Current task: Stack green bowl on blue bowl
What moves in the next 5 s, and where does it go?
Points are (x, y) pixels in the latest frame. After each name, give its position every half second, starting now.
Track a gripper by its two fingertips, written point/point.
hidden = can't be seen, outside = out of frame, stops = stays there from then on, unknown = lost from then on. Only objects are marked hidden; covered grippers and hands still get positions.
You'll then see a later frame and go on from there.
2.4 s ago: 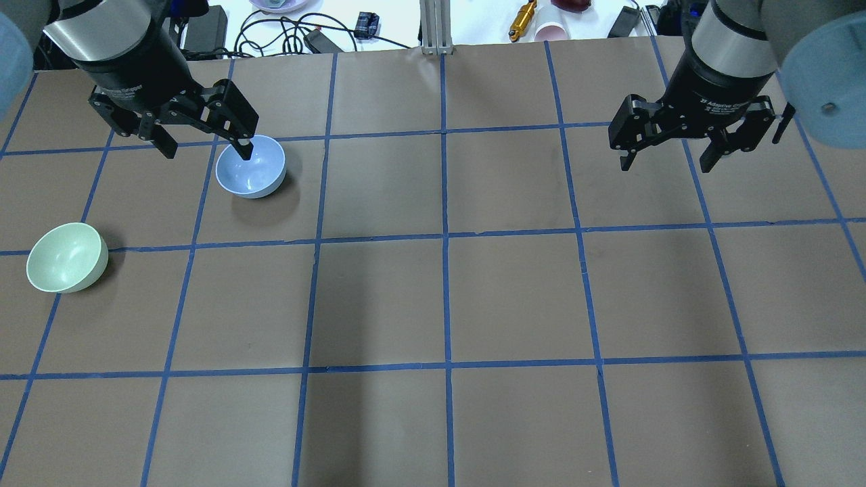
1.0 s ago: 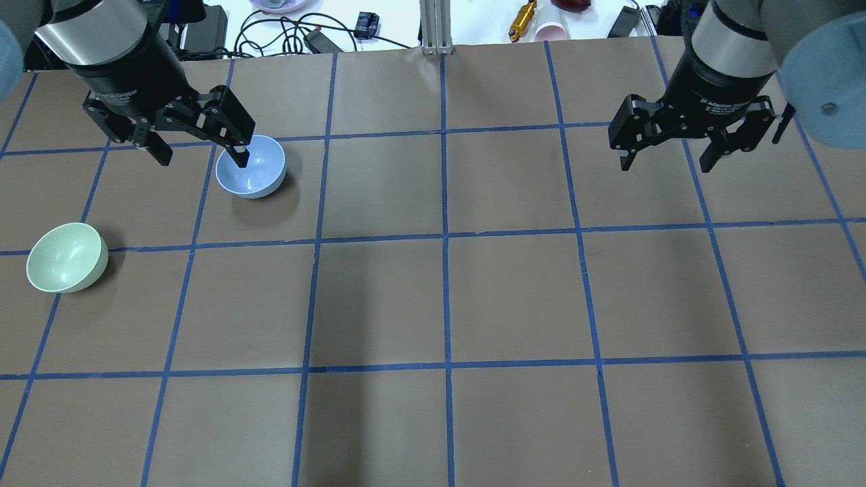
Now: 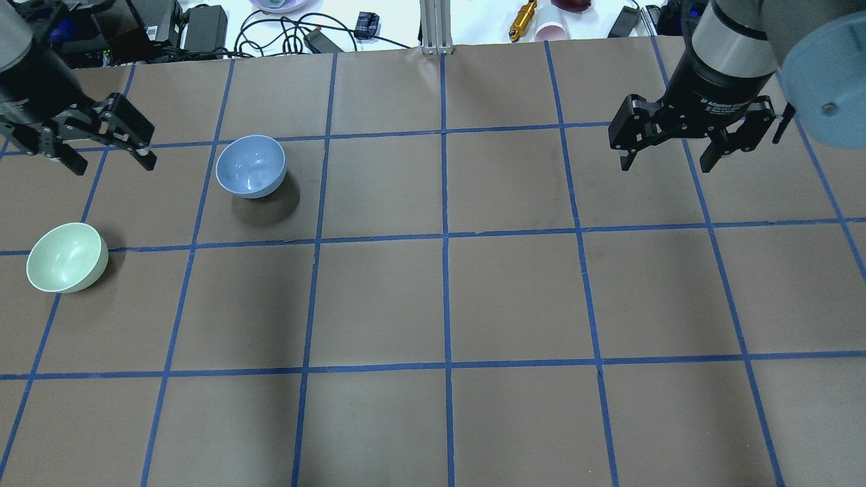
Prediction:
left gripper: (80, 173)/(150, 169) (45, 190)/(107, 189) (10, 208)/(64, 208) (0, 225)/(49, 226) (0, 243)/(45, 242) (11, 251)/(54, 252) (22, 258)/(69, 261) (26, 261)/(75, 265) (29, 262)/(70, 268) (28, 263)/(63, 269) (26, 263)/(56, 268)

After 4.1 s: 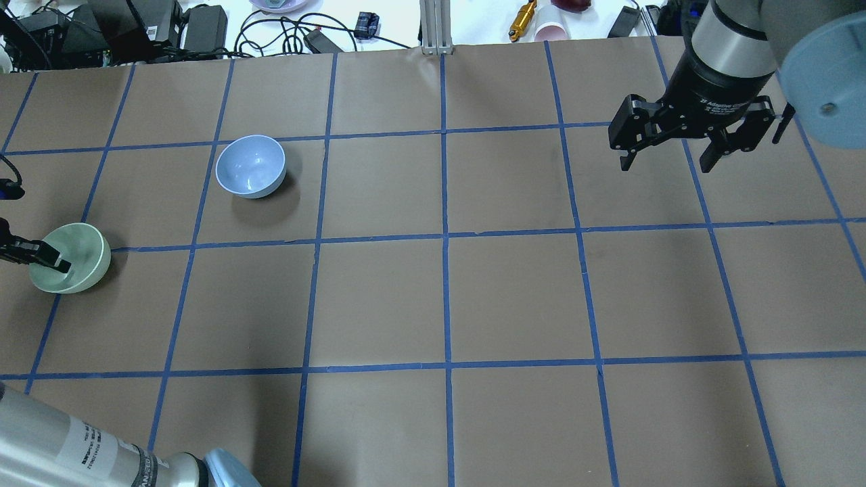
pale green bowl: (70, 258) (68, 260) (66, 262) (63, 255) (77, 220) (91, 185) (144, 156) (191, 140) (215, 137) (234, 137) (241, 139)
left gripper: (30, 262)/(68, 269) (27, 263)/(61, 269) (25, 264)/(55, 268) (21, 256)/(49, 260) (34, 222)/(63, 227) (47, 188)/(77, 194) (100, 161)/(127, 169) (150, 148)/(175, 155) (176, 147)/(200, 153) (196, 147)/(219, 153) (203, 153)/(226, 157)

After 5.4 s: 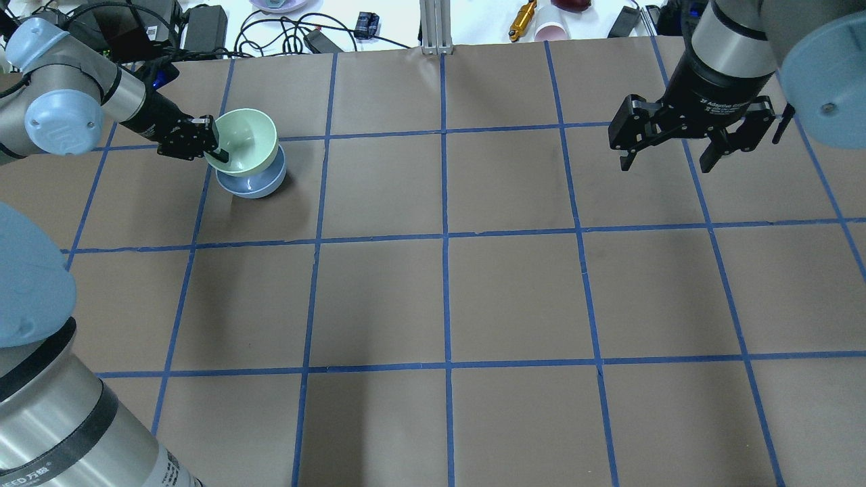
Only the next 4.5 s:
pale green bowl: (242, 142) (247, 157) stops
left gripper: (204, 156)/(227, 160) (208, 165)/(231, 158) (206, 156)/(241, 148) (204, 144)/(253, 135) (202, 133)/(264, 123) (191, 142)/(266, 140) (166, 145)/(245, 145) (160, 143)/(239, 143) (156, 149)/(235, 148) (152, 149)/(231, 147)

